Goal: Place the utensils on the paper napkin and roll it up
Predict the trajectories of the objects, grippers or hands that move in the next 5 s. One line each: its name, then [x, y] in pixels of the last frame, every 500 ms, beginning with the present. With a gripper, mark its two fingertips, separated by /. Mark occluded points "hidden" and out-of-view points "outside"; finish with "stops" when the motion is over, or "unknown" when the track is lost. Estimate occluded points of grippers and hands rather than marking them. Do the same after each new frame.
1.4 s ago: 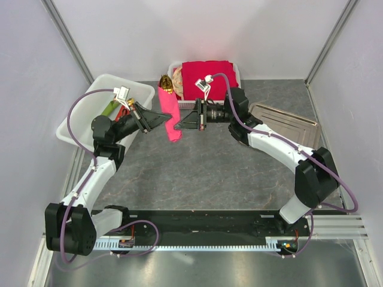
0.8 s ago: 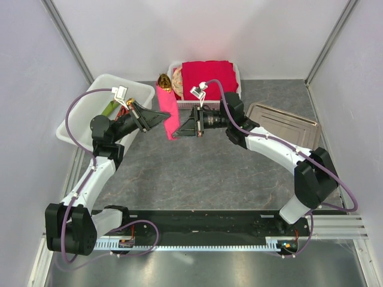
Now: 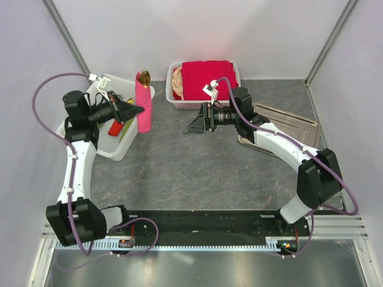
pink napkin roll with gold utensils: [144, 102] [122, 104] [117, 109] [115, 114] [120, 117] stops
robot's left gripper: [143, 108]/[143, 108] [121, 109]/[121, 109] [110, 115]/[110, 115] [113, 119]/[113, 119] [120, 120]/[120, 120] [122, 121]/[122, 121] [122, 121]/[122, 121] [121, 121]/[123, 121] [117, 118]/[122, 118] [105, 108]/[119, 110] [105, 85]/[123, 88]
robot's right gripper: [184, 133]/[189, 130] [184, 134]/[189, 132] [183, 135]/[189, 134] [182, 136]/[189, 135] [182, 136]/[189, 135] [182, 137]/[189, 136] [182, 137]/[189, 136] [182, 137]/[189, 137] [182, 138]/[189, 137] [182, 134]/[188, 133] [206, 114]/[216, 114]

